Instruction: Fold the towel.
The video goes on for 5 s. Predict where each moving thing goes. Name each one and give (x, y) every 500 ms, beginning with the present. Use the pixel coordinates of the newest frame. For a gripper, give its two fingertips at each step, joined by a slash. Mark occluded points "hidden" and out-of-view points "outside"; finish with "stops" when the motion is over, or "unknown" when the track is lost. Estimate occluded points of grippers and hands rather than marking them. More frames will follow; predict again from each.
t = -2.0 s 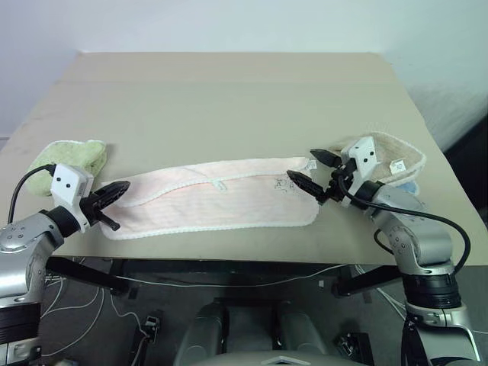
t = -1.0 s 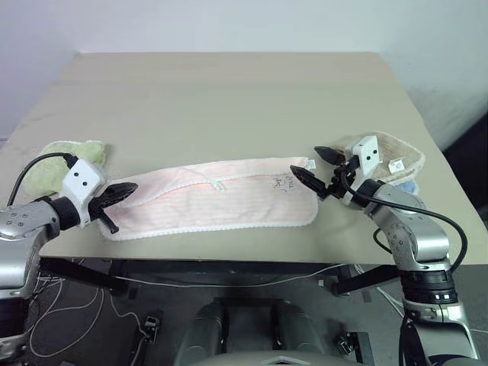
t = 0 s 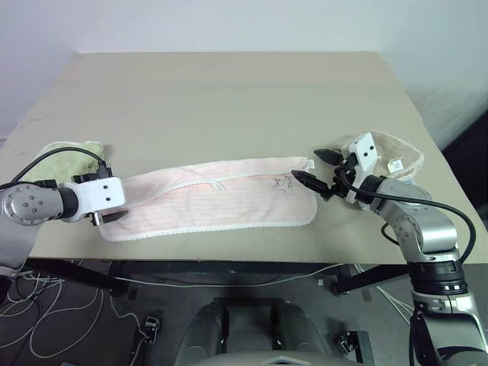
pink towel: (211, 198) (211, 198) (211, 198) (210, 198) (210, 198) (207, 198) (203, 180) (213, 132) (217, 144) (216, 192) (220, 195)
left gripper: (122, 192)/(129, 211) (129, 194)/(130, 202) (131, 196)/(132, 198) (128, 192)/(128, 194) (124, 187)/(125, 190) (120, 176)/(120, 178) (112, 139)/(113, 143) (98, 105)/(98, 108) (97, 145)/(98, 148) (101, 196)/(102, 199) (119, 192)/(119, 194)
right gripper: (291, 171)/(313, 151) (293, 169)/(316, 149) (296, 168)/(319, 146) (294, 166)/(309, 151) (292, 164)/(298, 156) (291, 162)/(290, 159) (305, 135)/(304, 132) (332, 78)/(331, 75) (344, 133)/(344, 129) (336, 216)/(337, 210) (325, 201)/(326, 195)

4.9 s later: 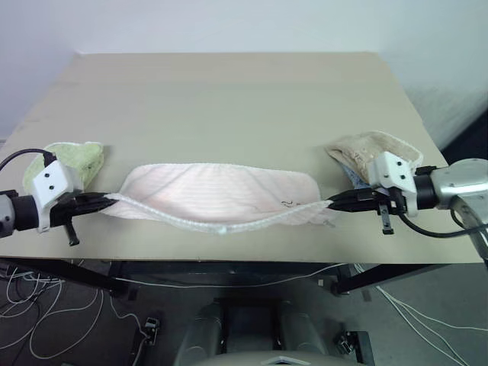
pink towel: (220, 197) (222, 188) (219, 185) (215, 182) (214, 180) (214, 181) (214, 182) (218, 183) (226, 183) (233, 183) (236, 180)
left gripper: (117, 198)/(117, 201) (126, 165)/(127, 167) (116, 159)/(125, 162) (107, 153)/(123, 156) (101, 148)/(124, 151) (124, 144)/(145, 157) (146, 140)/(167, 162) (165, 148)/(183, 175) (176, 157)/(191, 185) (178, 169)/(193, 196) (173, 186)/(187, 212)
right gripper: (327, 206)/(328, 201) (315, 179)/(317, 174) (314, 181)/(323, 169) (314, 182)/(329, 164) (310, 191)/(330, 169) (307, 195)/(321, 185) (304, 200)/(311, 202) (308, 197)/(313, 204) (324, 191)/(326, 196) (334, 182)/(336, 186) (336, 168)/(337, 172)

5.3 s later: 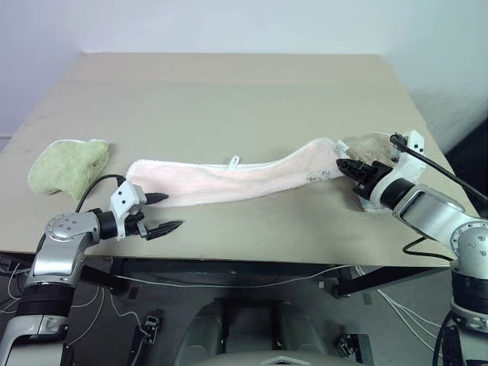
pink towel: (237, 178) (249, 179) (234, 182) (223, 183) (222, 183) (221, 183) (222, 184) (222, 185) (222, 185) (217, 181) (208, 176)
left gripper: (169, 196)/(183, 222) (177, 191)/(190, 219) (181, 188)/(195, 215) (180, 186)/(196, 212) (165, 177)/(187, 194) (155, 176)/(171, 188) (147, 182)/(152, 190) (148, 184)/(148, 190) (157, 186)/(157, 189) (160, 175)/(160, 177) (162, 153)/(162, 156)
right gripper: (336, 160)/(338, 164) (340, 162)/(342, 163) (269, 172)/(271, 169) (236, 192)/(241, 187) (250, 168)/(256, 160) (253, 156)/(258, 149) (249, 151)/(251, 148) (249, 148)/(251, 146) (253, 149)/(254, 146) (261, 153)/(262, 151) (270, 158)/(272, 156)

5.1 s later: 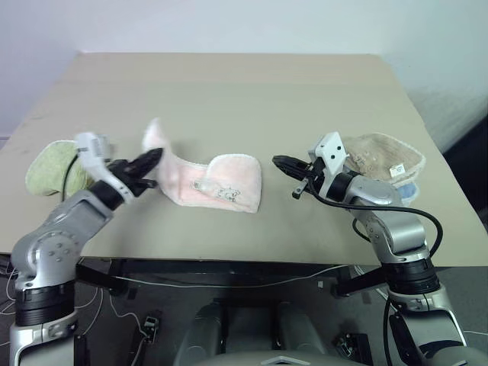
pink towel: (206, 175) (224, 180) (229, 181) (229, 181) (230, 184) (230, 185) (231, 185) (234, 184) (237, 184) (241, 183) (176, 166)
left gripper: (162, 149)/(162, 152) (235, 181)/(235, 184) (242, 186)/(245, 189) (218, 162)/(226, 168) (216, 170)/(220, 174) (197, 171)/(196, 174) (196, 173)/(193, 179) (209, 182)/(206, 187) (217, 184)/(214, 188) (224, 187)/(223, 190) (165, 170)/(164, 173)
right gripper: (272, 159)/(274, 157) (278, 158)/(280, 156) (274, 158)/(275, 155) (257, 157)/(258, 154) (245, 177)/(247, 175) (253, 178)/(255, 176) (262, 165)/(263, 163) (262, 161)/(264, 159) stops

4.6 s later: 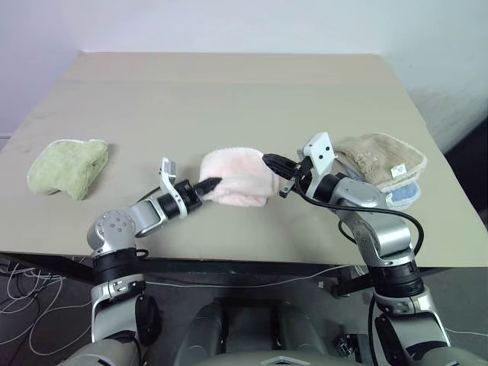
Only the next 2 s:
pink towel: (239, 177) (160, 163) (82, 150) (65, 148) (66, 148)
left gripper: (222, 178)/(220, 181) (151, 168)/(150, 171) (80, 158)/(80, 161) (56, 146)/(57, 153) (42, 130)/(45, 140)

